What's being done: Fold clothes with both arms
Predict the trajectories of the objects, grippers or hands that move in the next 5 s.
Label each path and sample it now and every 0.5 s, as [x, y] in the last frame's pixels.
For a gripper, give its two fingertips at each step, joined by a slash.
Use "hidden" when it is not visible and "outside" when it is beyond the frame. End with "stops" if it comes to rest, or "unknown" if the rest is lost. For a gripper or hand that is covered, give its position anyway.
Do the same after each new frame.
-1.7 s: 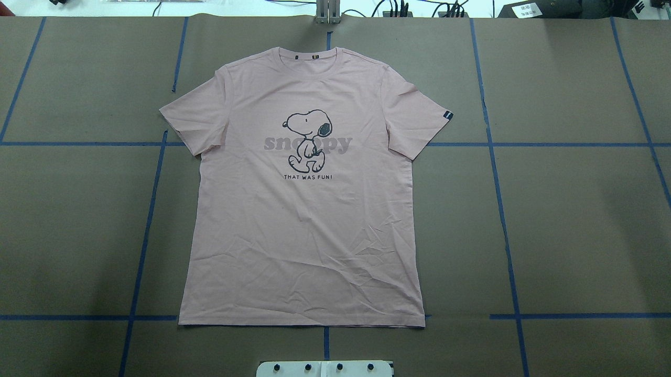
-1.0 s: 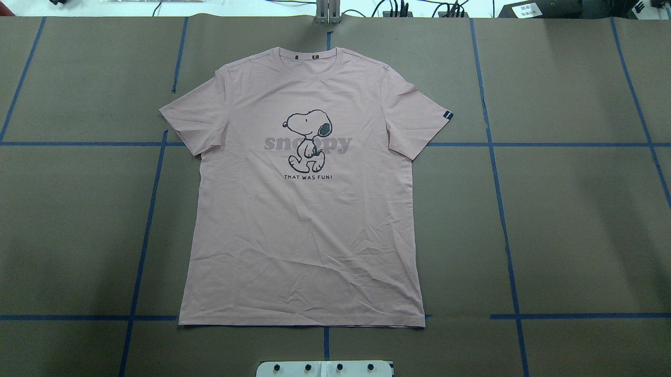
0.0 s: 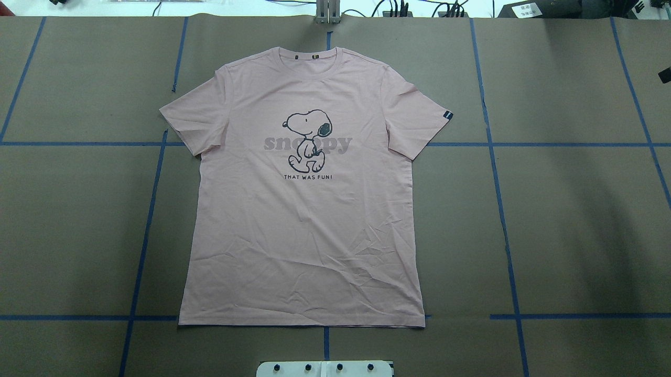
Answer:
robot's left gripper: outside [2, 15]/[36, 37] [58, 39]/[89, 58] [60, 39]/[91, 58] [60, 39]/[91, 58] [60, 39]/[91, 58] [60, 39]/[91, 58] [60, 39]/[91, 58] [60, 40]/[90, 59] [60, 40]/[90, 60] [63, 45]/[94, 63]
robot's right gripper: [659, 77]/outside [570, 54]/[608, 50] [476, 69]/[510, 71] [442, 99]/[472, 99] [439, 107]/[462, 107] [436, 111]/[455, 111] [436, 116]/[450, 116] [434, 108]/[435, 108] [396, 97]/[397, 97] [362, 105]/[364, 105] [348, 97]/[377, 100]

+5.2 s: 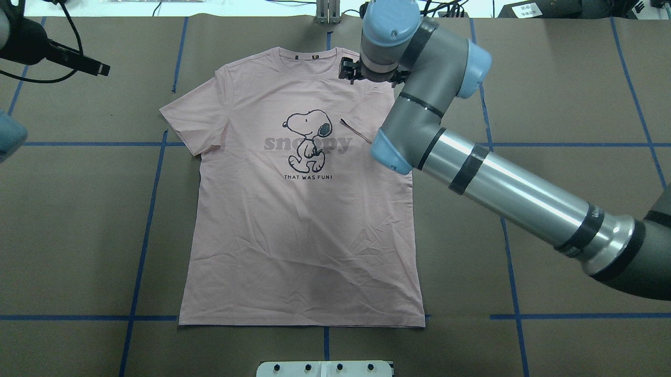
robot's left gripper: [75, 55]/[107, 70] [125, 81]/[154, 86] [157, 96]/[176, 97] [160, 103]/[179, 104] [161, 107]/[180, 109] [165, 110]/[176, 111] [175, 107]/[175, 107] [218, 92]/[218, 92] [259, 105]/[260, 105] [247, 107]/[273, 109] [220, 123]/[257, 129]
robot's right gripper: [354, 81]/[390, 84] [427, 62]/[465, 58] [458, 65]/[496, 61] [461, 66]/[498, 61] [462, 67]/[499, 62] [462, 67]/[500, 63] [462, 67]/[500, 63] [462, 68]/[500, 64] [462, 68]/[500, 64] [455, 73]/[493, 70] [424, 132]/[464, 135]

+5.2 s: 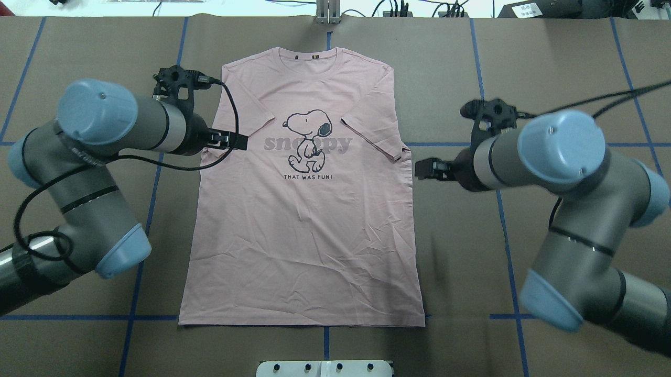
robot's left gripper: [208, 140]/[245, 145] [187, 213]/[224, 211] [187, 286]/[213, 280] [175, 309]/[202, 303] [183, 318]/[200, 315] [194, 318]/[194, 318] stops
robot's right gripper: [420, 174]/[461, 180] [419, 257]/[457, 268] [412, 292]/[448, 303] [411, 295]/[447, 305] [411, 295]/[447, 305] [410, 296]/[446, 306] [400, 303]/[425, 312] [396, 303]/[421, 312] [401, 305]/[425, 314] [404, 307]/[426, 315] [408, 310]/[418, 314]

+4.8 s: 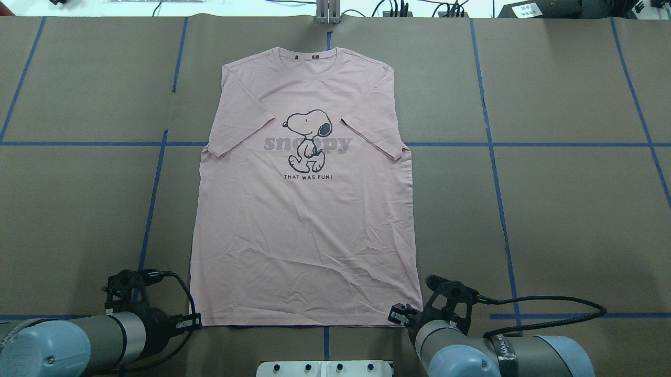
pink Snoopy T-shirt: [305, 193] [305, 193] [306, 205] [307, 226] [308, 232] [307, 202] [304, 180] stops
robot's left gripper: [197, 318]/[198, 318] [197, 318]/[198, 318] [200, 323]/[201, 323] [175, 341]/[176, 341] [196, 284]/[197, 284] [210, 195]/[211, 195] [192, 143]/[193, 143] [192, 136]/[193, 136] [180, 135]/[197, 136] [159, 131]/[198, 137] [153, 181]/[192, 183]
robot's right gripper: [405, 308]/[424, 315] [412, 312]/[412, 313] [415, 310]/[416, 310] [445, 310]/[445, 310] [437, 273]/[438, 274] [399, 186]/[400, 186] [393, 143]/[393, 144] [394, 125]/[395, 125] [383, 117]/[401, 120] [374, 103]/[411, 107] [381, 102]/[420, 105]

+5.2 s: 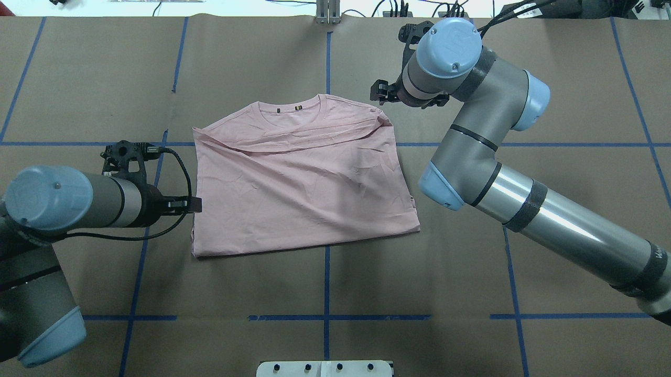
pink Snoopy T-shirt: [303, 177] [303, 177] [303, 177] [303, 177] [303, 177] [303, 177] [303, 177] [295, 175] [279, 168] [254, 144] [235, 126]
robot's left gripper: [167, 209]/[199, 207] [182, 237]/[211, 234] [192, 249]/[218, 247] [203, 251]/[216, 249] [199, 251]/[212, 250] [196, 251]/[210, 250] [199, 251]/[207, 251] [197, 245]/[198, 245] [157, 172]/[157, 172] [157, 91]/[157, 91] [144, 61]/[146, 62]

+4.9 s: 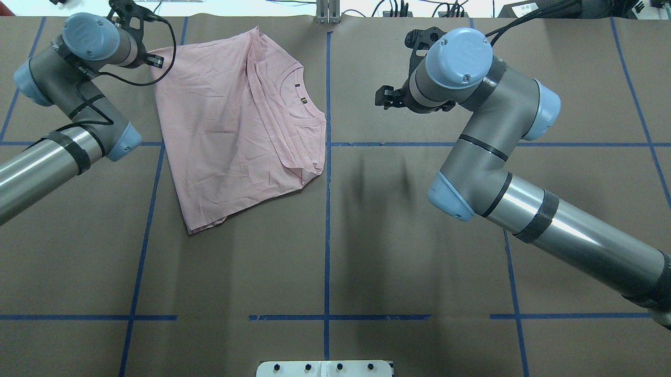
pink Snoopy T-shirt: [235, 126] [235, 126] [235, 126] [235, 126] [235, 126] [235, 126] [235, 127] [260, 145] [291, 169] [305, 193] [305, 201]
robot's left gripper: [147, 60]/[148, 60] [129, 63]/[154, 72] [124, 61]/[157, 74] [124, 60]/[157, 73] [122, 62]/[155, 75] [120, 63]/[153, 76] [119, 64]/[152, 77] [120, 64]/[152, 77] [123, 63]/[156, 76] [136, 65]/[168, 75] [172, 113]/[206, 115]
robot's right gripper: [386, 106]/[425, 109] [363, 110]/[399, 119] [319, 129]/[349, 141] [300, 149]/[328, 160] [301, 157]/[325, 166] [308, 161]/[323, 166] [313, 163]/[314, 163] [332, 165]/[333, 166] [372, 209]/[373, 210] [367, 264]/[368, 264] [362, 271]/[364, 271]

